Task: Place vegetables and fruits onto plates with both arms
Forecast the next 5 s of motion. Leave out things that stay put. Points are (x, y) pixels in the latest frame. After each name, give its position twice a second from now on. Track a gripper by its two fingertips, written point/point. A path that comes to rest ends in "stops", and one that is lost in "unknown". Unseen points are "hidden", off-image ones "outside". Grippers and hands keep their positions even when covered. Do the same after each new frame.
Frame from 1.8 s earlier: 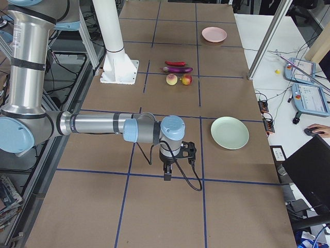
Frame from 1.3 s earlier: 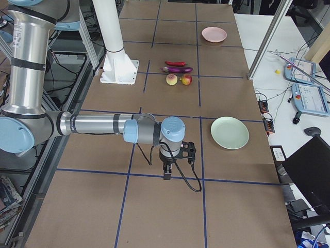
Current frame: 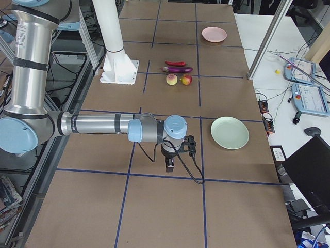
yellow-pink peach: (172, 79) (172, 79) (172, 79) (172, 79) (172, 79) (172, 79) (172, 79) (172, 79) (172, 79) (176, 84) (183, 92)
robot's right gripper: (167, 151)/(168, 168) (168, 147)/(171, 164) (178, 128)/(181, 144) (189, 95)/(189, 108) (180, 70)/(177, 81) (173, 65)/(169, 74) (174, 71)/(170, 79) (176, 73)/(171, 80) (175, 76)/(170, 83) (177, 77)/(174, 83) (188, 91)/(186, 97)

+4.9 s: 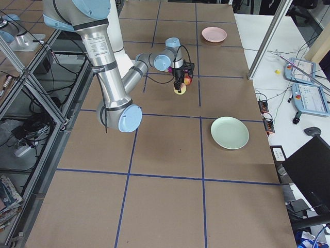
yellow-pink peach: (180, 89) (195, 103) (210, 117) (225, 131) stops
red-yellow pomegranate: (186, 80) (186, 80) (186, 80) (186, 80) (186, 80) (186, 80) (186, 80) (186, 80) (187, 79) (190, 79) (206, 94)
robot's right gripper: (183, 87)/(181, 93) (210, 107)/(209, 113) (225, 126)/(225, 133) (226, 116)/(226, 126) (208, 88)/(206, 98) (190, 69)/(188, 79) (184, 69)/(183, 77) (184, 74)/(184, 82) (186, 77)/(187, 84) (190, 77)/(190, 83) (208, 87)/(210, 93)

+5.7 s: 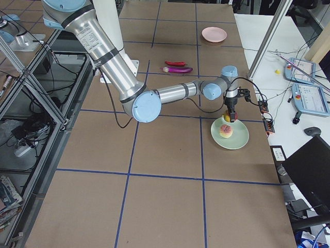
purple eggplant: (178, 70) (178, 70) (178, 70) (178, 70) (178, 70) (178, 70) (178, 70) (178, 70) (188, 59) (198, 49) (208, 39)
robot's left gripper: outside outside outside (189, 1)/(189, 5) (190, 24)/(190, 28) (186, 50)/(187, 55) (182, 65)/(183, 71) (181, 66)/(182, 73) (181, 67)/(182, 72) (193, 57)/(194, 60) (213, 35)/(214, 37)
robot's right gripper: (230, 115)/(232, 122) (229, 118)/(231, 126) (233, 114)/(236, 125) (225, 108)/(227, 122) (209, 102)/(211, 117) (206, 101)/(207, 115) (204, 100)/(206, 115) (204, 101)/(205, 115) (203, 101)/(205, 114) stops

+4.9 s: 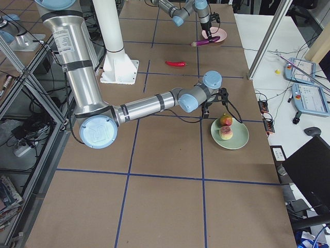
purple eggplant: (206, 41) (215, 30) (217, 30) (217, 32) stops
red chili pepper: (176, 64) (176, 64) (176, 64) (176, 64) (176, 64) (176, 64) (176, 63) (180, 61) (204, 36) (214, 31) (216, 35)
robot's left gripper: (210, 39)/(211, 42) (220, 27)/(221, 29) (220, 24)/(222, 30) (213, 35)/(216, 39) (190, 49)/(191, 55) (179, 57)/(178, 64) (179, 61)/(178, 67) (183, 59)/(183, 61) (206, 36)/(206, 38) (218, 28)/(219, 29) (217, 33)/(218, 35)
robot's right gripper: (202, 102)/(203, 116) (202, 103)/(203, 117) (201, 103)/(202, 117) (202, 104)/(204, 117) (200, 105)/(200, 118) (198, 106)/(198, 120) (198, 106)/(198, 120) (197, 106)/(198, 120) (197, 107)/(198, 121) stops

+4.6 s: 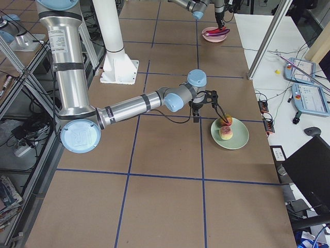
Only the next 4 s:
red chili pepper: (216, 30) (216, 36) stops
robot's left gripper: (219, 29)/(220, 30) (217, 34)/(218, 36) (218, 22)/(220, 27) (214, 1)/(214, 6) outside outside outside outside outside
robot's right gripper: (195, 107)/(196, 121) (195, 108)/(196, 121) (197, 118)/(199, 132) (194, 135)/(198, 152) (181, 144)/(184, 161) (178, 144)/(181, 162) (172, 144)/(174, 161) (168, 143)/(170, 160) (167, 145)/(169, 161)

